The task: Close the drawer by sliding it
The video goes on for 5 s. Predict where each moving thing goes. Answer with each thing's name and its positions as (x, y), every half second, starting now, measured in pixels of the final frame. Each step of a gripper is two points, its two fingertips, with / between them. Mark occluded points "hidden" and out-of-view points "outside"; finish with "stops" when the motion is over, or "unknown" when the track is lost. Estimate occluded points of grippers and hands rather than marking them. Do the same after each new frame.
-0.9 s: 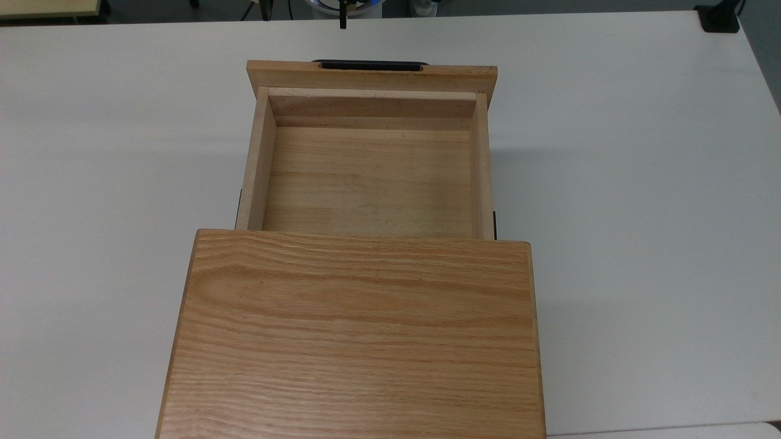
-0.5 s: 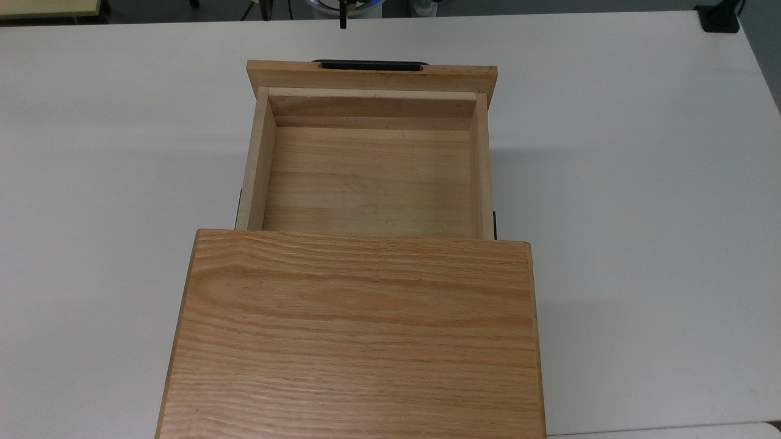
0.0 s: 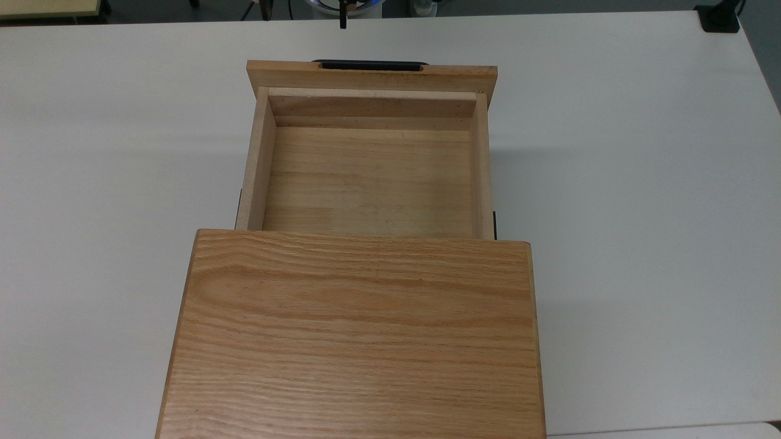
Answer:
wooden drawer with black handle: (370, 165) (370, 165) (370, 165) (370, 165) (370, 165) (369, 188) (365, 242) (360, 307) (359, 331) (358, 346) (358, 346)
gripper: (273, 21)/(343, 28) (272, 20)/(342, 27) (274, 21)/(342, 12) (306, 39)/(361, 30) (366, 63)/(368, 63) (378, 89)/(379, 89) (370, 133)/(370, 133) (356, 205)/(357, 206) (350, 235)/(350, 235) (339, 235)/(339, 235) (330, 99)/(331, 100)

